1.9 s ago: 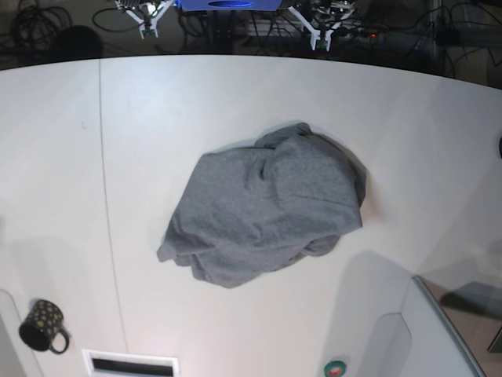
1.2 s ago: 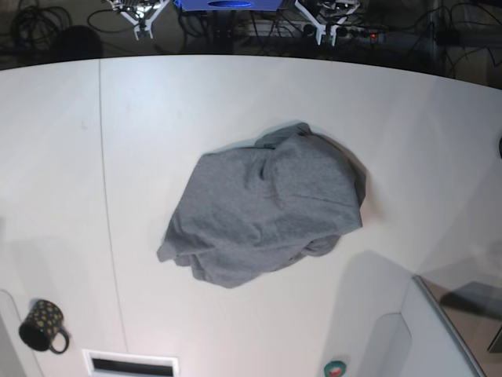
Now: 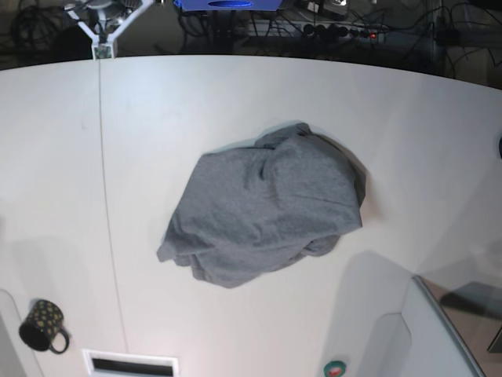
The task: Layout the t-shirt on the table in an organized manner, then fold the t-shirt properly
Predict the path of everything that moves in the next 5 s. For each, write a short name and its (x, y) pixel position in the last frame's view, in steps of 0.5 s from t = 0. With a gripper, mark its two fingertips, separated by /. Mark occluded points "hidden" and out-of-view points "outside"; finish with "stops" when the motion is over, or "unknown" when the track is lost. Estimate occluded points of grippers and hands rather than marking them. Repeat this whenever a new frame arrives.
grey t-shirt: (265, 204) (265, 204) (265, 204) (264, 204) (252, 197) (248, 191) (248, 189) (248, 192) (230, 211) (196, 231) (195, 234)
robot's left gripper: outside (398, 101)/(398, 101) (438, 104)/(438, 104) (447, 104)/(420, 109) (425, 120)/(398, 125) (392, 158)/(362, 161) (354, 147)/(354, 147) (394, 132)/(394, 132) (414, 130)/(414, 131) (414, 131)/(413, 131) (427, 130)/(400, 136)
robot's right gripper: (119, 31)/(118, 31) (162, 203)/(153, 203) (176, 237)/(149, 230) (179, 218)/(178, 218) (172, 161)/(171, 161) (161, 172)/(132, 173) (128, 218)/(104, 207) (134, 224)/(133, 224) (89, 322)/(89, 321) (94, 321)/(64, 315) (247, 176)/(212, 194)

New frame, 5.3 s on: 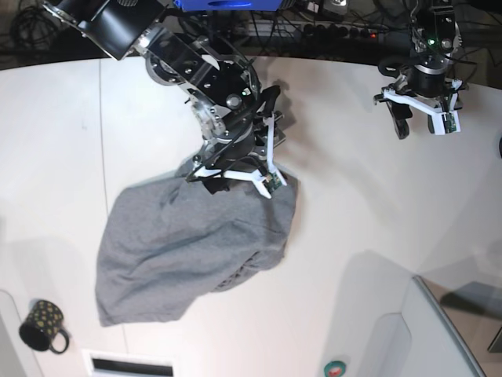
grey t-shirt: (195, 235) (201, 212) (199, 206) (187, 219) (179, 229) (172, 236) (171, 236) (168, 235) (168, 234) (167, 230) (162, 225)
robot's left gripper: (430, 129)/(403, 135) (434, 122)/(407, 127) (372, 188)/(342, 185) (279, 202)/(279, 202) (302, 155)/(302, 155) (302, 161)/(302, 161) (258, 200)/(258, 200) (323, 225)/(323, 225) (466, 150)/(466, 150) (464, 142)/(464, 143) (312, 228)/(312, 228)
robot's right gripper: (262, 168)/(230, 190) (226, 182)/(223, 185) (219, 148)/(216, 151) (203, 152)/(167, 177) (154, 208)/(152, 209) (133, 212)/(97, 226) (114, 188)/(79, 192) (212, 132)/(175, 148) (231, 142)/(196, 146) (207, 121)/(205, 121) (173, 109)/(170, 109)

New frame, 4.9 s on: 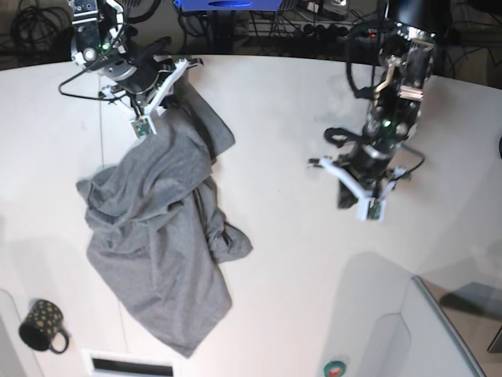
grey t-shirt: (162, 225) (162, 225) (160, 224) (163, 223) (173, 225) (195, 245) (211, 251) (220, 233) (245, 224) (248, 220) (250, 219)
robot's left gripper: (343, 202)/(343, 202) (285, 215)/(245, 216) (266, 231)/(239, 247) (244, 236)/(241, 238) (294, 281)/(293, 281) (338, 329)/(338, 329) (367, 269)/(366, 269) (381, 190)/(381, 190) (419, 204)/(419, 205) stops
robot's right gripper: (175, 109)/(173, 110) (174, 109)/(172, 109) (167, 107)/(165, 108) (168, 107)/(166, 108) (140, 114)/(138, 115) (91, 205)/(89, 206) (111, 173)/(109, 175) (148, 152)/(146, 153) (210, 151)/(171, 167) (156, 142)/(125, 135) (190, 144)/(155, 148)

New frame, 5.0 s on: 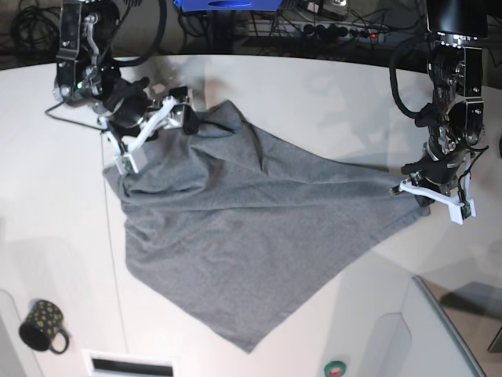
grey t-shirt: (249, 219) (251, 218) (257, 214) (258, 214) (258, 214) (262, 219) (273, 233) (270, 232) (270, 232) (262, 235) (246, 245)
robot's left gripper: (422, 202)/(421, 202) (421, 190)/(420, 190) (430, 187)/(430, 187) (429, 183)/(428, 183) (431, 183)/(430, 183) (429, 182)/(429, 183) (429, 183)/(429, 183) (427, 177)/(427, 178) (427, 174)/(426, 175) (430, 178)/(429, 179) (403, 195)/(402, 195)
robot's right gripper: (191, 137)/(156, 141) (179, 170)/(152, 172) (161, 150)/(130, 144) (158, 189)/(157, 189) (158, 172)/(124, 165) (153, 159)/(153, 158) (184, 245)/(182, 244) (170, 172)/(135, 170) (188, 154)/(156, 152) (152, 152)/(151, 152) (122, 169)/(121, 169)

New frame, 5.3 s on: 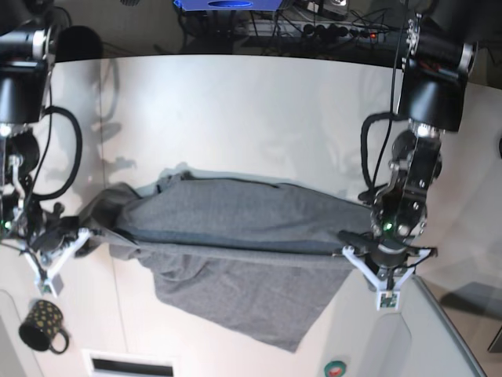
grey t-shirt: (235, 251) (234, 261) (233, 272) (241, 258) (251, 217) (251, 211) (251, 209) (252, 206) (253, 206) (248, 205) (249, 204)
robot's left gripper: (382, 273)/(381, 273) outside outside (405, 233)/(404, 233) (408, 151)/(408, 151) (413, 134)/(397, 136) (414, 170)/(414, 170) (414, 150)/(414, 150) (415, 149)/(415, 149) (419, 146)/(419, 146) (427, 157)/(427, 157)
robot's right gripper: (85, 250)/(84, 250) (48, 365)/(47, 365) outside (95, 182)/(94, 182) (103, 125)/(102, 125) (113, 128)/(89, 125) (120, 237)/(95, 237) (146, 266)/(122, 264) (107, 240)/(106, 240) (48, 225)/(46, 225) (87, 182)/(62, 179)

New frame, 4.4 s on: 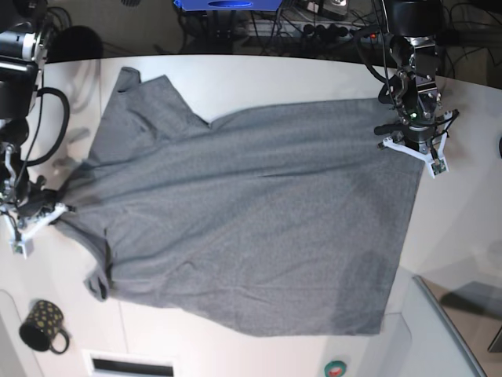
grey t-shirt: (248, 205) (248, 204) (247, 201) (246, 198) (246, 196) (246, 196) (246, 196) (246, 196) (246, 196) (246, 196) (242, 190)
robot's left gripper: (418, 146)/(418, 146) (423, 158)/(423, 158) (416, 114)/(416, 114) (416, 114)/(416, 114) (448, 128)/(439, 132) (446, 93)/(432, 102) (438, 77)/(426, 85) (443, 79)/(424, 92) (431, 94)/(413, 109) (415, 102)/(408, 107) (425, 111)/(423, 111)
robot's right gripper: (55, 224)/(54, 224) (75, 210)/(44, 205) (112, 154)/(110, 154) (113, 106)/(111, 106) (77, 145)/(46, 133) (86, 151)/(66, 138) (103, 153)/(82, 143) (103, 153)/(82, 143) (103, 153)/(82, 143) (101, 155)/(80, 145) (80, 120)/(80, 120)

